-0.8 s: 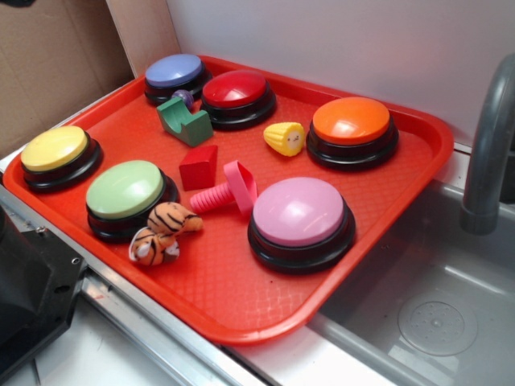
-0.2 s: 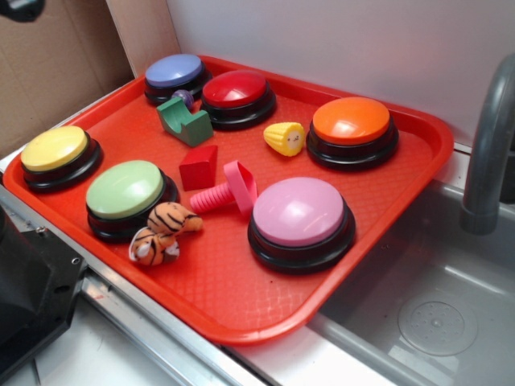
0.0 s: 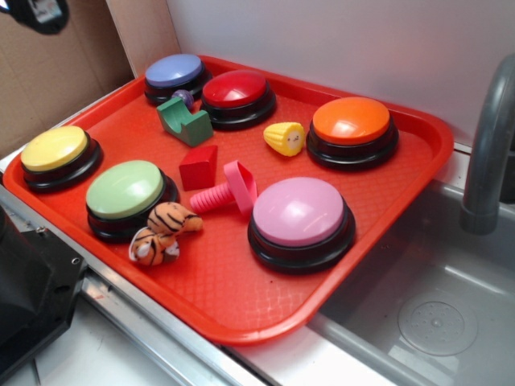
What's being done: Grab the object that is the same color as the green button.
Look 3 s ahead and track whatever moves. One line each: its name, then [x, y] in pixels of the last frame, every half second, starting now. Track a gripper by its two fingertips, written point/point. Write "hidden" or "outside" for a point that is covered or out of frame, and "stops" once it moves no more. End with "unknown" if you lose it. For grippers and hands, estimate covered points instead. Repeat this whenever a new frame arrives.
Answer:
green arch block: [184, 122] [184, 122] [184, 122] [184, 122] [179, 124] [176, 127] [174, 129]
robot's right gripper: [19, 11]/[55, 25] [90, 44]/[127, 63] [146, 80]/[182, 99] [163, 112]/[201, 132] [179, 121]/[214, 142] [188, 127]/[208, 139] [185, 124]/[200, 131]

